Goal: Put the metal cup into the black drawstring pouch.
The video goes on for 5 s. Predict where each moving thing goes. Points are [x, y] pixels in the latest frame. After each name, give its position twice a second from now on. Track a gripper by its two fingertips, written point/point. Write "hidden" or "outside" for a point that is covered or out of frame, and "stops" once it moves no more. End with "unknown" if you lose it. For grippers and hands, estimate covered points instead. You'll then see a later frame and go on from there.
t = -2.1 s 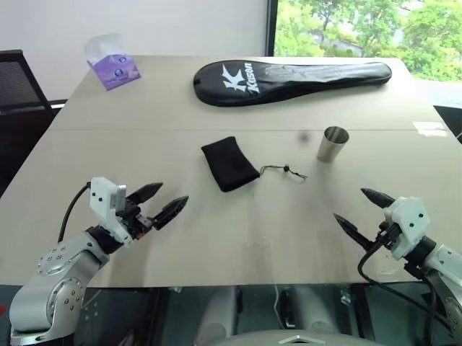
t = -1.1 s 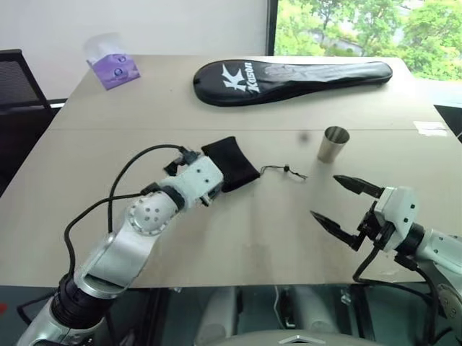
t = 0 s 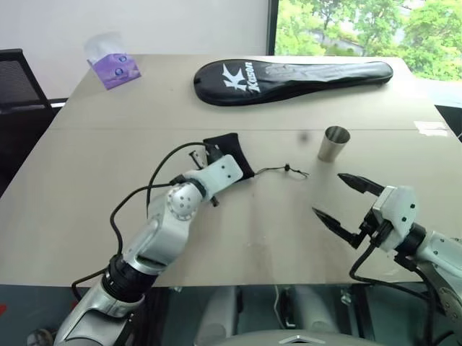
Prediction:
black drawstring pouch: [228, 159] [228, 159] [228, 159] [228, 159] [228, 158] [230, 155] [236, 162] [232, 160] [232, 160] [234, 162] [239, 165]
metal cup: [333, 144] [333, 144] [333, 144] [333, 144] [333, 144] [333, 144] [333, 144] [333, 144] [330, 149] [309, 172] [285, 188]
left gripper: [212, 163]/[228, 180] [219, 167]/[230, 181] [223, 168]/[231, 179] [225, 169]/[231, 176] [227, 164]/[231, 170] [231, 159]/[235, 164] [244, 169]/[246, 172] [237, 168]/[240, 171] [237, 167]/[239, 170] [240, 170]/[242, 174] [247, 173]/[249, 177]
right gripper: [337, 174]/[312, 207] [337, 177]/[311, 208] [340, 179]/[314, 211] [342, 180]/[316, 213] [342, 177]/[315, 210] [342, 167]/[315, 199] [357, 130]/[327, 157] [361, 116]/[337, 130] [337, 134]/[334, 141] [315, 157]/[315, 167] [290, 172]/[292, 185]

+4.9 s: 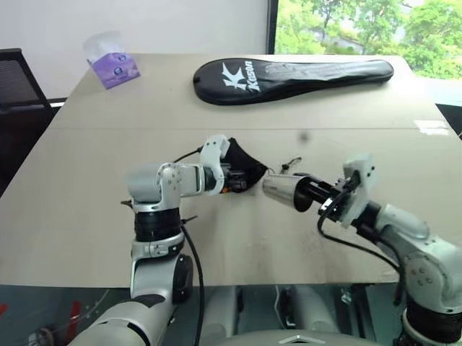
black drawstring pouch: [238, 165] [240, 167] [242, 170] [238, 171] [238, 163] [234, 154] [229, 142] [226, 144] [218, 144] [210, 145] [205, 141]
metal cup: [288, 191] [272, 177] [276, 175] [271, 187] [257, 181] [243, 164] [236, 151] [233, 153] [227, 152] [220, 151] [214, 149]
left gripper: [245, 173]/[248, 177] [252, 174]/[253, 177] [255, 172]/[256, 175] [250, 175]/[252, 179] [261, 175]/[263, 179] [257, 157]/[259, 160] [256, 149]/[257, 153] [254, 152]/[256, 156] [239, 142]/[241, 146] [225, 133]/[227, 136] [214, 125]/[217, 128]
right gripper: [293, 174]/[295, 187] [280, 164]/[280, 178] [283, 166]/[281, 178] [276, 177]/[275, 189] [261, 174]/[257, 183] [244, 157]/[240, 166] [239, 146]/[236, 154] [238, 148]/[233, 156] [251, 147]/[240, 161] [264, 146]/[247, 166] [252, 157]/[234, 180]

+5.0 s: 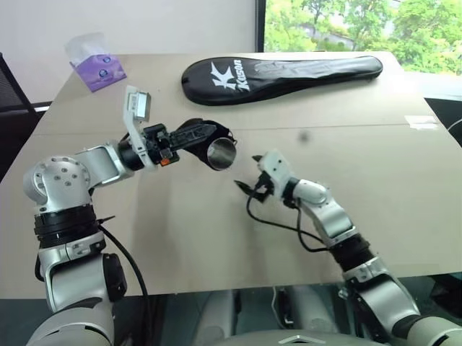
black drawstring pouch: [205, 141] [201, 141] [199, 153] [209, 164] [224, 144] [218, 132] [210, 126] [209, 126] [211, 130] [211, 133] [209, 135]
metal cup: [214, 149] [209, 147] [208, 158] [217, 168] [235, 150] [231, 140] [223, 130] [225, 128] [229, 130] [227, 135] [222, 139]
left gripper: [214, 125]/[217, 128] [207, 122]/[209, 125] [206, 135]/[208, 138] [218, 148]/[220, 151] [247, 136]/[249, 140] [243, 120]/[245, 123] [229, 102]/[231, 105] [227, 97]/[229, 100] [228, 100]/[230, 103] [224, 106]/[226, 109] [221, 110]/[223, 113]
right gripper: [252, 157]/[234, 180] [239, 140]/[229, 151] [263, 133]/[259, 136] [284, 108]/[281, 112] [286, 81]/[282, 86] [315, 125]/[301, 138] [284, 153]/[268, 165] [263, 132]/[246, 146] [257, 127]/[243, 146] [250, 133]/[244, 143] [263, 153]/[255, 160]

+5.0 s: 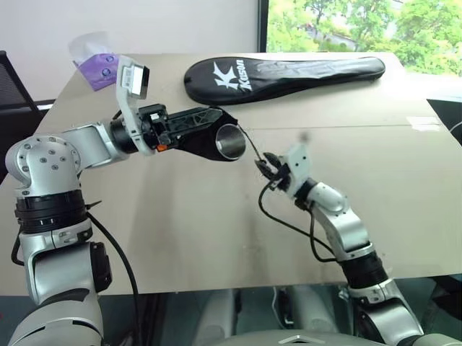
black drawstring pouch: [209, 135] [211, 133] [214, 132] [213, 130] [217, 136] [239, 165] [248, 177] [248, 177] [253, 167] [266, 143] [263, 172]
metal cup: [222, 139] [224, 138] [230, 136] [227, 133] [230, 141] [252, 170] [261, 181] [261, 181] [266, 166] [279, 130] hidden
left gripper: [221, 110]/[223, 113] [223, 111]/[225, 114] [230, 108]/[232, 111] [228, 105]/[230, 108] [231, 109]/[235, 113] [260, 128]/[274, 140] [282, 132]/[295, 142] [294, 133]/[297, 137] [290, 126]/[293, 129] [280, 99]/[282, 102] [261, 128]/[263, 130]
right gripper: [263, 153]/[255, 160] [271, 146]/[246, 166] [246, 147]/[235, 156] [254, 149]/[250, 152] [285, 145]/[282, 148] [288, 129]/[285, 133] [292, 128]/[289, 132] [297, 128]/[295, 132] [311, 90]/[309, 94] [342, 0]/[339, 4] outside

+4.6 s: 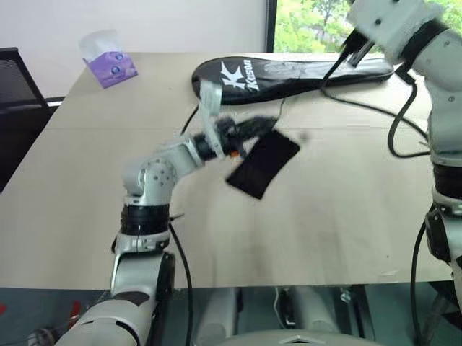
black drawstring pouch: [263, 164] [263, 174] [263, 185] [256, 186] [248, 187] [249, 187] [253, 188] [248, 188] [248, 188] [242, 187] [236, 184]
left gripper: [275, 118]/[277, 120] [258, 130]/[260, 133] [240, 143]/[243, 146] [232, 148]/[234, 150] [221, 153]/[224, 156] [234, 159]/[238, 167] [248, 147]/[251, 160] [274, 84]/[276, 86] [248, 125]/[251, 128] [237, 140]/[244, 148] [221, 152]/[230, 167]
right gripper: outside outside [312, 152]/[282, 163] [288, 173]/[264, 190] [270, 191]/[253, 215] [295, 168]/[274, 193] [304, 138]/[277, 163] [292, 110]/[264, 128] [302, 138]/[277, 153] [287, 152]/[270, 165] [276, 153]/[265, 161]

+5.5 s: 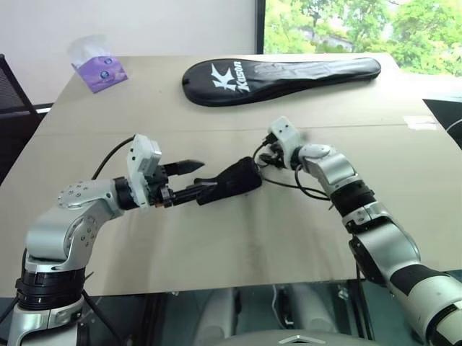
black drawstring pouch: [230, 182] [235, 180] [245, 179] [248, 168] [254, 157] [259, 145] [257, 138] [255, 131] [259, 124] [263, 125] [265, 128]
left gripper: [205, 164]/[217, 185] [207, 161]/[219, 182] [227, 140]/[242, 155] [275, 103]/[294, 116] [279, 81]/[291, 89] [280, 63]/[285, 66] [275, 64]/[279, 67] [269, 66]/[273, 68] [262, 57]/[271, 63] [270, 43]/[283, 53] [279, 38]/[284, 40]
right gripper: [266, 153]/[260, 157] [274, 151]/[271, 156] [285, 88]/[282, 92] [262, 66]/[259, 69] [263, 41]/[260, 45] [265, 17]/[262, 21] [272, 10]/[268, 13] [278, 3]/[274, 5] outside outside [275, 0]/[271, 2]

